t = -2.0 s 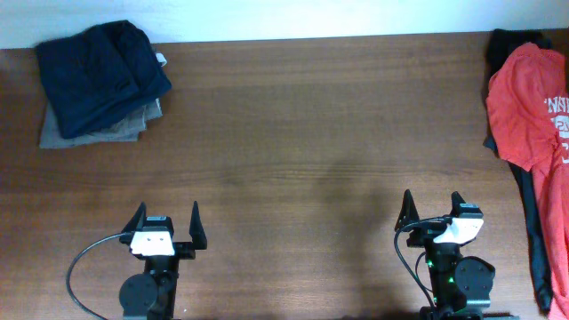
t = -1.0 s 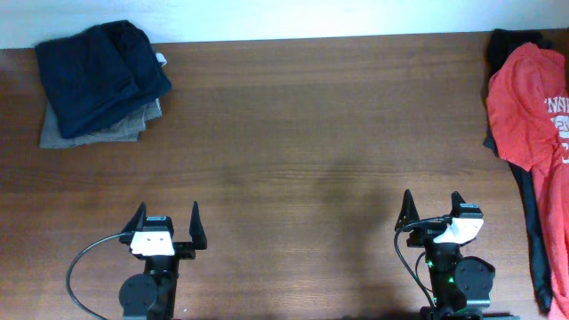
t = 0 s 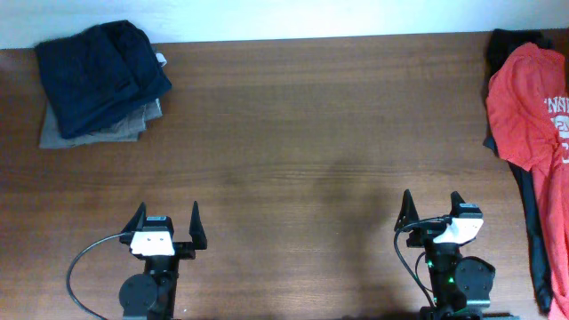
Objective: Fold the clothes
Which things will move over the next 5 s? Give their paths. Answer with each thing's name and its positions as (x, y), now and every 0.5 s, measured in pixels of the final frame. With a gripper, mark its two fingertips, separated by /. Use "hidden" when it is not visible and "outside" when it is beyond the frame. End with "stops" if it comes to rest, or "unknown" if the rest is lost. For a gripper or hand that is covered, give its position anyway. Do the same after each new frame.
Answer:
robot's right gripper: (407, 191)/(452, 193) (392, 193)/(433, 182) (421, 171)/(474, 162) (483, 77)/(536, 89) (481, 87)/(524, 97) (484, 97)/(524, 105) (484, 112)/(522, 118) (484, 116)/(517, 121) (493, 118)/(508, 120) (488, 117)/(515, 121) (483, 116)/(508, 119)

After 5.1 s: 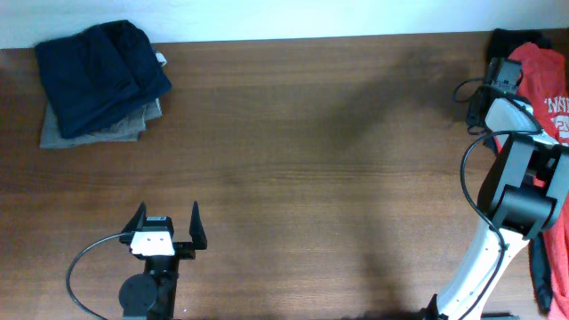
red T-shirt with white lettering: (541, 142) (541, 142) (541, 142) (541, 143) (540, 150) (535, 152) (522, 156) (489, 163) stops
robot's right gripper: (484, 116)/(508, 119) (488, 117)/(511, 121) (501, 120)/(507, 122) (506, 119)/(506, 119) (504, 86)/(507, 86) (493, 87)/(495, 87) (466, 50)/(470, 51) (356, 57)/(362, 56) (378, 74)/(398, 73) (382, 99)/(401, 101) (383, 103)/(395, 105)

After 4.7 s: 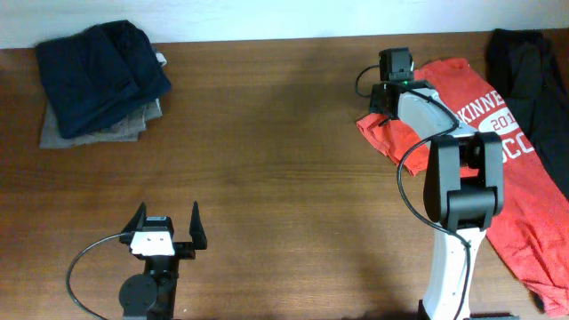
red T-shirt with white lettering: (486, 164) (486, 164) (414, 155) (342, 155) (295, 163) (282, 168) stops
robot's right gripper: (381, 101)/(400, 103) (385, 103)/(385, 103) (304, 100)/(304, 100) (212, 136)/(212, 136) (166, 170)/(166, 170) (158, 177)/(163, 175) (154, 164)/(165, 160) (294, 99)/(312, 104) (391, 117)/(436, 131) (406, 140)/(447, 163) (427, 143)/(466, 174)

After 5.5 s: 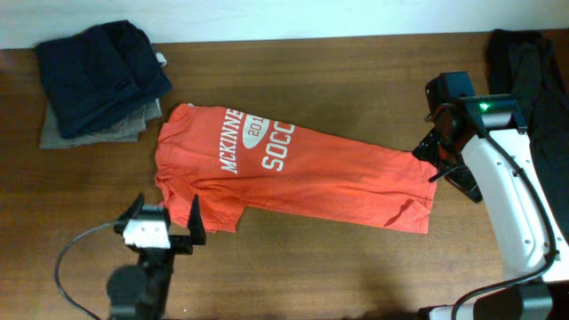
robot's left gripper: (142, 197)/(192, 198) (161, 162)/(204, 169) (151, 203)/(191, 199) (161, 204)/(198, 196) (177, 197)/(185, 195) stops
robot's right gripper: (435, 160)/(475, 191) (424, 165)/(464, 196) (428, 180)/(469, 211) (421, 198)/(459, 229) (419, 192)/(457, 223) (410, 207)/(446, 237) (394, 203)/(426, 234) (392, 196)/(418, 223) (407, 204)/(425, 223) (407, 202)/(421, 219) (407, 209)/(419, 223)

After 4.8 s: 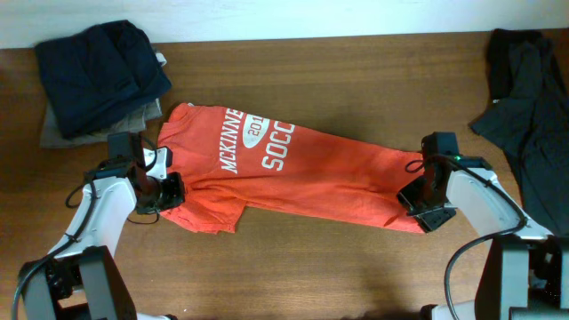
red T-shirt with white lettering: (282, 168) (282, 168) (282, 168) (282, 168) (282, 168) (282, 168) (282, 168) (281, 168) (282, 162) (286, 150) (290, 142)
robot's left gripper: (180, 197)/(182, 197) (183, 196)/(183, 196) (177, 188)/(177, 188) (176, 190)/(179, 190) (166, 210)/(182, 205) (178, 209)/(178, 209) (172, 193)/(172, 193) (181, 151)/(181, 151) (168, 92)/(168, 92) (203, 57)/(203, 57) (228, 27)/(228, 27)
robot's right gripper: (406, 206)/(420, 223) (411, 213)/(416, 218) (414, 213)/(414, 214) (415, 213)/(415, 213) (414, 213)/(415, 213) (414, 211)/(415, 212) (414, 209)/(414, 209) (414, 200)/(414, 200) (419, 141)/(419, 141) (434, 79)/(434, 79) (443, 84)/(443, 84)

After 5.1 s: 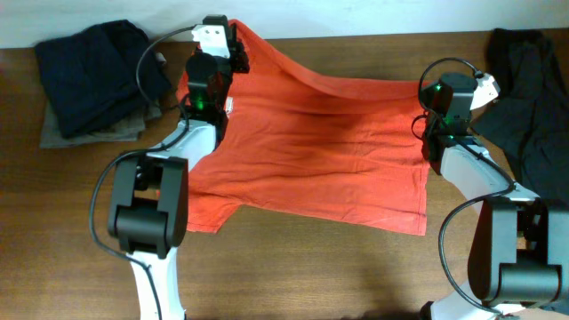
robot's left gripper: (233, 26)/(233, 26) (220, 34)/(254, 35) (222, 47)/(260, 53) (213, 107)/(250, 112) (179, 147)/(219, 145) (157, 188)/(195, 178) (167, 209)/(199, 199) (184, 210)/(185, 210) (185, 212)/(185, 212) (189, 209)/(189, 209) (190, 209)/(190, 209)
robot's right gripper: (448, 84)/(448, 84) (446, 71)/(471, 102) (431, 94)/(464, 118) (420, 135)/(458, 158) (412, 188)/(447, 221) (406, 204)/(439, 237) (405, 206)/(438, 239) (406, 207)/(440, 240) (411, 208)/(439, 243) (406, 217)/(430, 247) (407, 219)/(421, 237)

